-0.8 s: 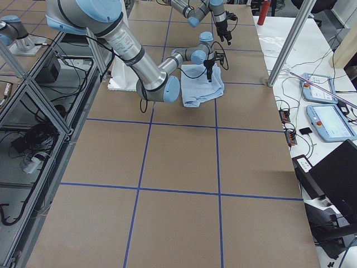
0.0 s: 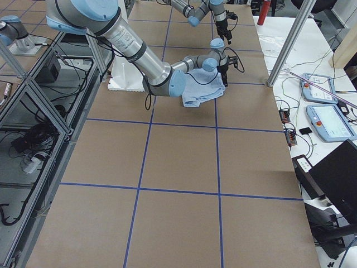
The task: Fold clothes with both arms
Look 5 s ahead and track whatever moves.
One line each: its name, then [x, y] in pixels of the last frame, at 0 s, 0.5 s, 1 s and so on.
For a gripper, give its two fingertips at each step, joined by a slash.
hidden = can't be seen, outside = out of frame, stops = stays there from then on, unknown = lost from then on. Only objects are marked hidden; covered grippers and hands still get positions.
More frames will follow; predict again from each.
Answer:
robot's left gripper: [223, 42]/[229, 45] [223, 40]/[229, 43] [223, 22]/[224, 27] [222, 3]/[219, 8] outside outside/[214, 1] outside/[212, 1] outside/[204, 4] outside/[201, 4] outside outside
robot's right gripper: [225, 78]/[226, 86] [238, 80]/[240, 90] [249, 100]/[254, 111] [243, 128]/[252, 142] [230, 150]/[239, 166] [218, 165]/[225, 182] [215, 168]/[221, 186] [216, 166]/[220, 184] [217, 166]/[221, 184] [216, 167]/[220, 185] [215, 168]/[219, 186]

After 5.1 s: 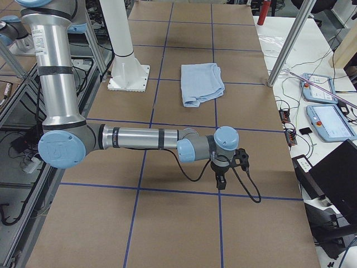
robot's right gripper: [215, 168]/[219, 186] [212, 164]/[213, 183] [195, 168]/[193, 187] [192, 169]/[189, 188] [192, 169]/[189, 188] [192, 169]/[190, 188] [192, 169]/[189, 189] [193, 168]/[191, 188] stops

